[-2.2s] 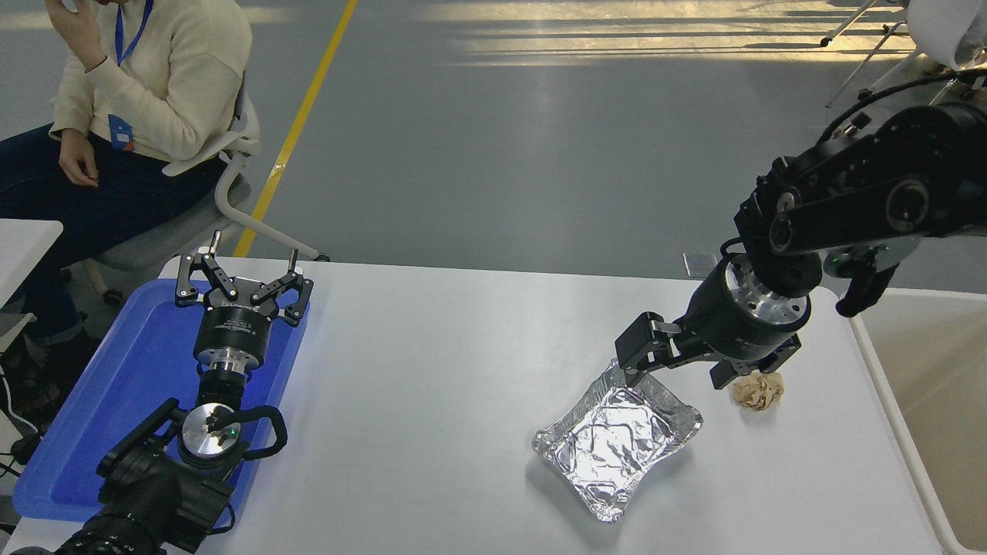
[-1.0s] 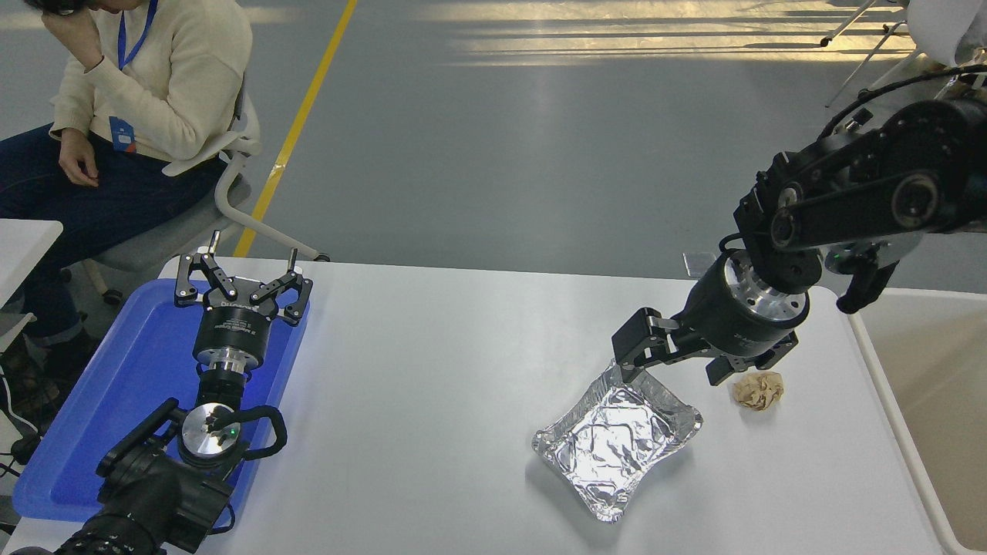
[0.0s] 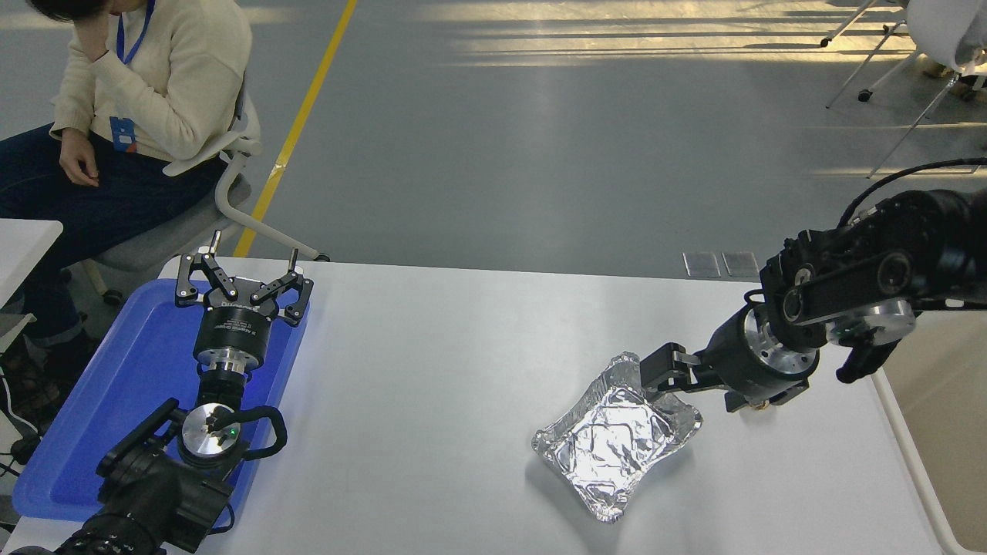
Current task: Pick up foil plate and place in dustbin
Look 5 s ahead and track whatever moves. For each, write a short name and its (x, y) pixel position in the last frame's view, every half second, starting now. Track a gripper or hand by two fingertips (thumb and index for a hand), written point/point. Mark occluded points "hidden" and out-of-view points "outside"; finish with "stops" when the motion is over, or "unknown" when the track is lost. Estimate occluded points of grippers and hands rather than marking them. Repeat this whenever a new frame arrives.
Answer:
aluminium foil plate: (617, 436) (617, 436) (617, 436) (617, 436) (617, 436) (617, 436) (617, 442) (619, 461) (621, 440) (637, 403) (664, 370)
human hand on the left: (103, 12)/(79, 5) (104, 12)/(77, 5) (100, 12)/(74, 5) (96, 14)/(66, 6) (88, 17)/(52, 11) (100, 20)/(69, 14) (105, 16)/(74, 8) (109, 15)/(80, 8) (99, 6)/(72, 0) (99, 1)/(73, 0) (107, 1)/(82, 0)
robot's right gripper: (657, 392)/(730, 403) (671, 430)/(741, 444) (673, 445)/(740, 467) (660, 429)/(720, 459) (647, 437)/(704, 469) (645, 446)/(689, 471) (664, 456)/(664, 456) (663, 449)/(663, 449) (669, 420)/(669, 420) (676, 382)/(676, 382) (706, 333)/(706, 333)

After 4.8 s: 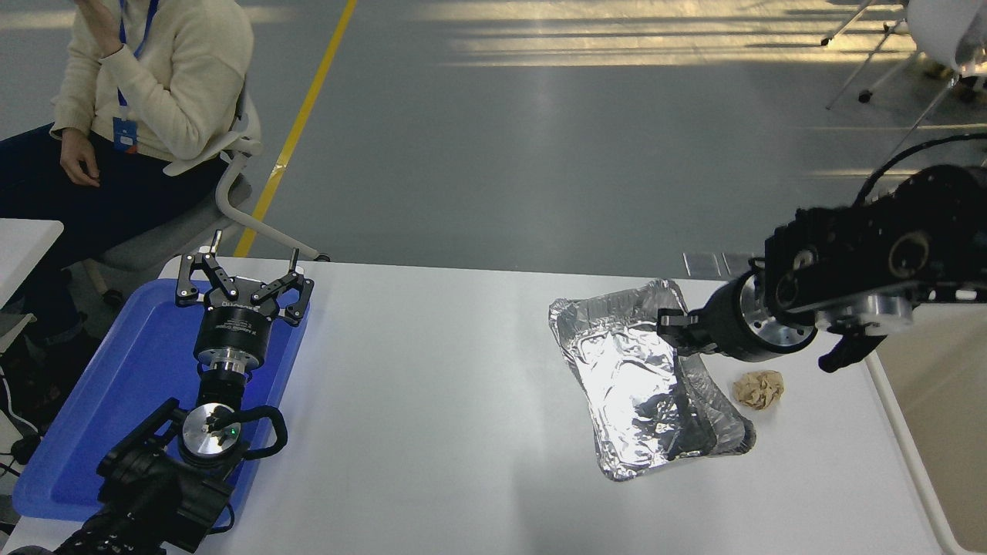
aluminium foil plate: (648, 379) (692, 355) (714, 352) (823, 349) (930, 354) (985, 347) (985, 357) (985, 389) (981, 432) hidden hidden
human hand on the left: (105, 0)/(80, 0) (109, 2)/(85, 0) (91, 6)/(70, 0) (34, 115)/(13, 116) (20, 141)/(0, 142) stops
robot's right gripper: (688, 349)/(688, 349) (731, 314)/(731, 314) (750, 312)/(750, 312) (853, 316)/(853, 316) outside outside outside outside outside outside outside

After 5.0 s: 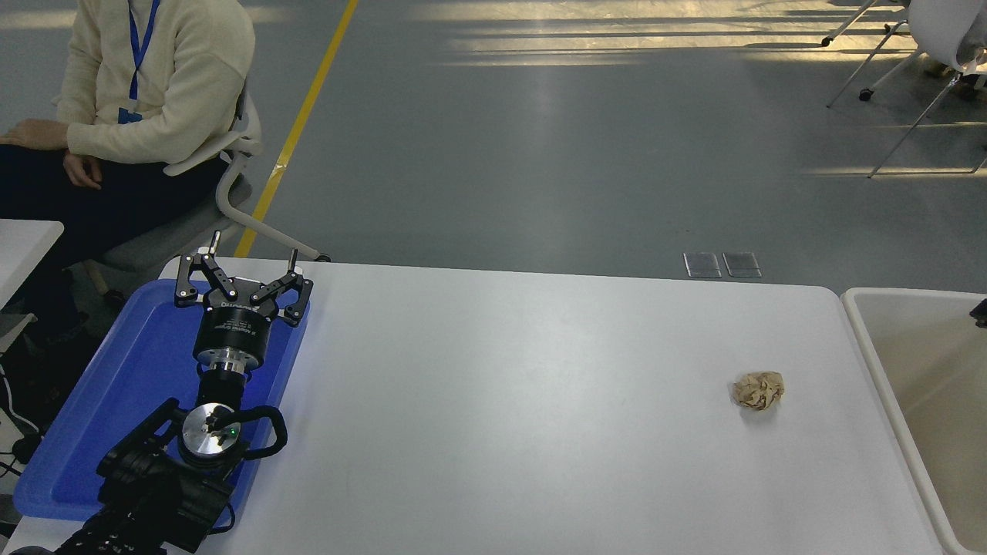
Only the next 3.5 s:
robot's right gripper: outside (938, 281)/(980, 334) (873, 265)/(920, 310) (819, 283)/(878, 315) (757, 321)/(825, 334) (690, 348)/(762, 351) (666, 378)/(743, 373) (660, 389)/(740, 392)

